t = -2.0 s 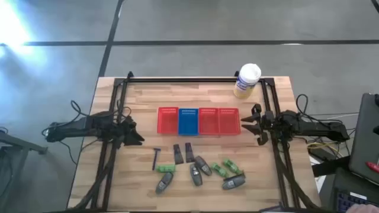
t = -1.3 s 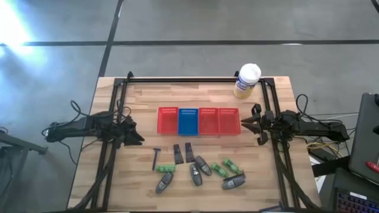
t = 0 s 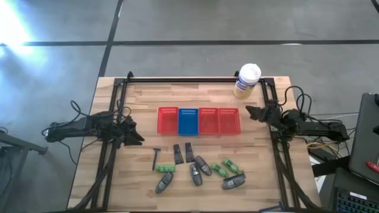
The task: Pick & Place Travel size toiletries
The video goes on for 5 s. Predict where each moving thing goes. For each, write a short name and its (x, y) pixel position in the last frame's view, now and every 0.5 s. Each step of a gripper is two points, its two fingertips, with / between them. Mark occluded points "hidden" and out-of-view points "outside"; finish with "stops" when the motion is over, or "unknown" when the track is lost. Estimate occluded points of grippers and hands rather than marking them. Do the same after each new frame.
small green bottle: (232, 166) (232, 166) (232, 166) (232, 167) (233, 168) (234, 158) (233, 133) (233, 118) stops
robot's right gripper: (247, 106)/(245, 107) (241, 110)/(239, 111) (236, 153)/(240, 150) (234, 169)/(241, 160) (229, 170)/(237, 160) (235, 165)/(238, 161) (230, 126)/(234, 126) (225, 120)/(232, 119) (222, 130)/(229, 122) (222, 171)/(225, 159) (216, 177)/(222, 167)

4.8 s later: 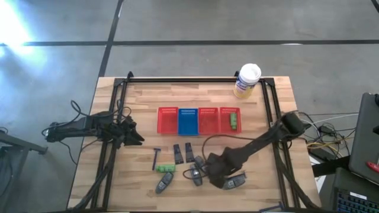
robot's left gripper: (143, 141)/(142, 145) (143, 141)/(142, 145) (143, 141)/(142, 145) (143, 141)/(142, 145) (145, 137)/(144, 140) (147, 133)/(146, 135) (150, 144)/(148, 148) (154, 167)/(150, 173) (164, 163)/(162, 170) (165, 164)/(163, 176) (165, 167)/(163, 175)
robot's right gripper: (217, 176)/(222, 165) (220, 173)/(224, 167) (228, 128)/(233, 128) (224, 121)/(233, 120) (217, 125)/(228, 120) (215, 136)/(226, 131) (221, 143)/(230, 136) (222, 145)/(232, 136) (224, 148)/(233, 138) stops

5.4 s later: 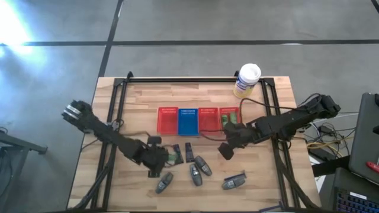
small green bottle: (169, 158) (184, 133) (190, 128) (191, 129) (196, 127) (217, 117) hidden (231, 123) stops
robot's left gripper: (166, 156)/(166, 162) (181, 130)/(181, 137) (188, 126)/(188, 133) (190, 126)/(189, 133) (189, 125)/(189, 132) (178, 120)/(178, 130) (168, 132)/(169, 141) (152, 143)/(152, 150) (151, 145)/(157, 150) (154, 154)/(161, 158) (159, 155)/(160, 156)
robot's right gripper: (218, 149)/(226, 139) (197, 135)/(204, 130) (193, 128)/(201, 125) (190, 128)/(197, 126) (192, 129)/(195, 128) (219, 116)/(223, 115) (234, 116)/(239, 115) (228, 120)/(238, 118) (227, 120)/(239, 118) (227, 121)/(240, 118) (227, 123)/(239, 119)

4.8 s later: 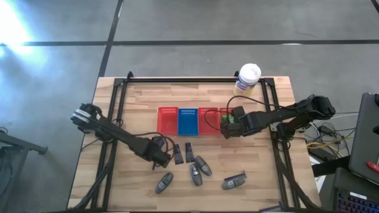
dark blue razor: (155, 158) (155, 151) (175, 125) (179, 125) (182, 125) (182, 125) (182, 125) (181, 122) (182, 120) (203, 122) (205, 122)
robot's left gripper: (158, 156)/(161, 158) (164, 147)/(165, 147) (177, 117)/(178, 118) (185, 116)/(185, 117) (185, 117)/(185, 117) (185, 118)/(185, 118) (184, 121)/(184, 124) (158, 119)/(161, 123) (148, 114)/(152, 118) (153, 118)/(157, 122) (156, 129)/(158, 134)
robot's right gripper: (228, 122)/(239, 118) (222, 128)/(231, 123) (194, 128)/(198, 123) (180, 131)/(184, 124) (180, 131)/(184, 125) (180, 129)/(182, 126) (183, 126)/(183, 126) (185, 123)/(186, 123) (184, 124)/(185, 124) (206, 125)/(207, 125) (206, 122)/(210, 122)

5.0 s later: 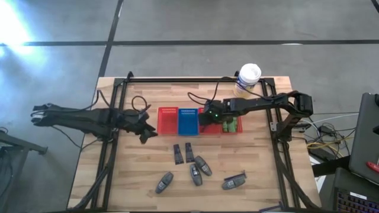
gray deodorant stick: (165, 182) (165, 182) (165, 182) (165, 182) (165, 182) (169, 159) (165, 118) (166, 117) (167, 117) (170, 119) (171, 121)
robot's left gripper: (156, 129)/(158, 134) (156, 148)/(158, 153) (160, 169)/(164, 175) (163, 177)/(173, 186) (166, 180)/(171, 186) (171, 154)/(177, 159) (165, 115)/(172, 117) (182, 108)/(187, 110) (165, 114)/(172, 115) (166, 113)/(177, 115) (169, 140)/(180, 142)
robot's right gripper: (206, 122)/(210, 122) (217, 125)/(226, 122) (225, 132)/(235, 125) (229, 132)/(240, 125) (229, 132)/(240, 125) (229, 132)/(239, 126) (225, 132)/(235, 126) (221, 134)/(229, 129) (220, 132)/(229, 127) (221, 133)/(231, 128) (225, 135)/(234, 129)

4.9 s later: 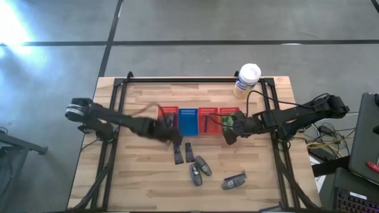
small dark tube: (178, 154) (178, 154) (177, 149) (184, 127) (188, 124) stops
gray deodorant stick: (234, 183) (234, 183) (234, 183) (234, 183) (234, 183) (234, 183) (234, 183) (233, 184) (232, 185) (232, 184) (228, 172)
robot's left gripper: (169, 135)/(181, 138) (175, 147)/(185, 149) (177, 147)/(181, 148) (186, 113)/(191, 113) (186, 116)/(193, 117) (184, 138)/(191, 139) (184, 143)/(191, 145) (184, 143)/(190, 146) (185, 143)/(190, 146) (184, 144)/(190, 148) (190, 152)/(191, 160)
robot's right gripper: (224, 135)/(233, 130) (227, 135)/(236, 128) (231, 134)/(239, 128) (231, 134)/(240, 128) (231, 133)/(240, 128) (231, 135)/(241, 129) (248, 172)/(245, 159) (247, 190)/(241, 175) (242, 192)/(238, 180) (236, 190)/(234, 181) (236, 180)/(235, 171)

